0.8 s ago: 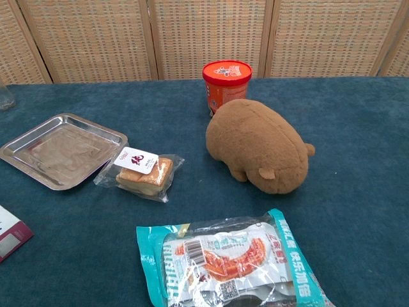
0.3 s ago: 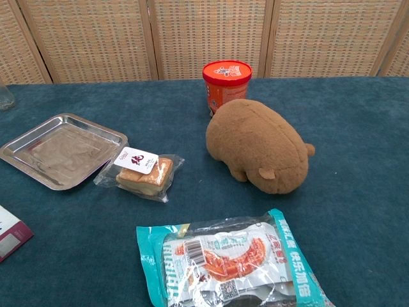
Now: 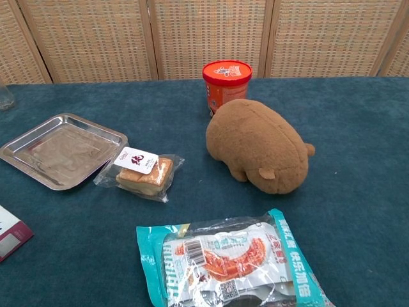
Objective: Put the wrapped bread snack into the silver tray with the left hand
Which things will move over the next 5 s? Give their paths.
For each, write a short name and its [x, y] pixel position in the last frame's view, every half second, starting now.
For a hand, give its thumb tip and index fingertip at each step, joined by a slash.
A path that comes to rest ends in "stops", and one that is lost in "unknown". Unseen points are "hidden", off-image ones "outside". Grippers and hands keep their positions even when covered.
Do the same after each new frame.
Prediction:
wrapped bread snack: [141, 174] [141, 174] [141, 174] [141, 174] [141, 173] [138, 161] [113, 132] [72, 113] [47, 104] [45, 107] [51, 136]
left robot hand: outside [0, 166]/[14, 99] [66, 170]/[100, 102] [106, 187]/[139, 126] [128, 184]/[153, 145] [129, 163]/[147, 142] [104, 131]/[120, 113] [62, 110]/[79, 93] [38, 101]/[54, 85] [36, 104]/[51, 87] [25, 110]/[42, 84]

